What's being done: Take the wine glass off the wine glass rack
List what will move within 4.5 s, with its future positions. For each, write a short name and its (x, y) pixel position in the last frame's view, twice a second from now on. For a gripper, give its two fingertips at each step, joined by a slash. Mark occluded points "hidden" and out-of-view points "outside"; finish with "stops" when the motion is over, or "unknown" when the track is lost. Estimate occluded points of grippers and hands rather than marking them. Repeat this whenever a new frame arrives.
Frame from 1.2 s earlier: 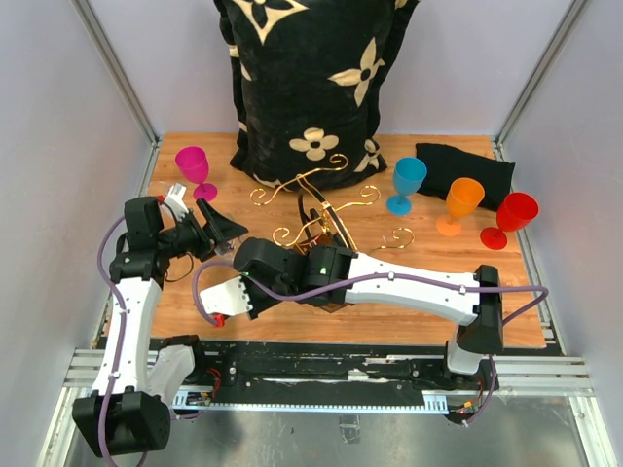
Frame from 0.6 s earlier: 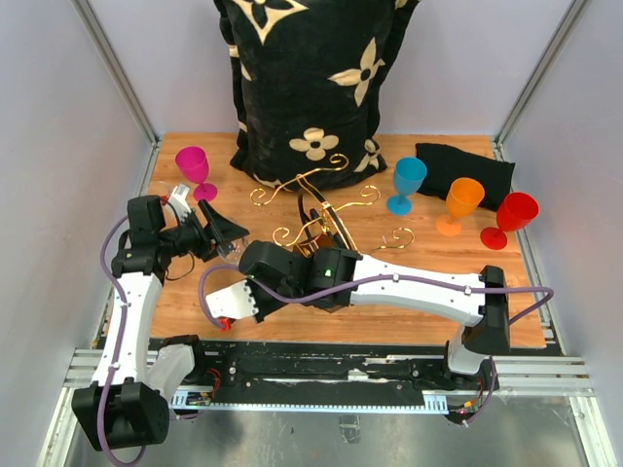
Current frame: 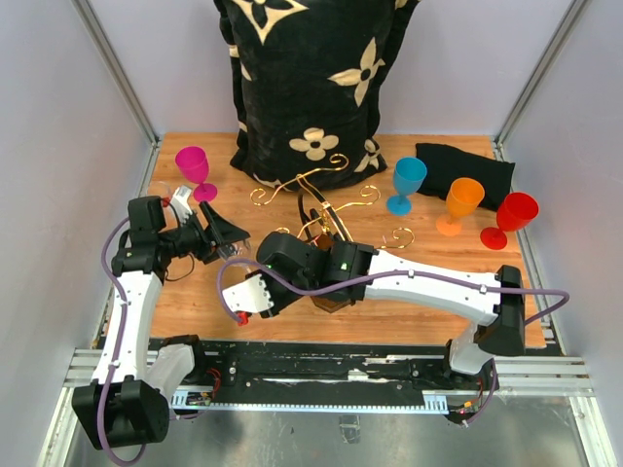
clear wine glass: (229, 247) (219, 241) (215, 232) (224, 225) stops
robot's left gripper: (237, 247)/(248, 234) (213, 236)/(230, 223) (193, 215)/(215, 205) (202, 209)/(227, 201) (197, 209)/(222, 199) (198, 210)/(223, 200) (197, 212)/(229, 200) (192, 204)/(225, 191) (186, 189)/(221, 173) (214, 150)/(252, 140)
robot's right gripper: (272, 292)/(266, 278) (277, 293)/(268, 256) (275, 304)/(268, 259) (279, 298)/(273, 253) (291, 294)/(287, 248) (301, 282)/(301, 236) (301, 281)/(301, 236) (302, 277)/(304, 232) (308, 220)/(328, 179) (393, 145)/(427, 143)

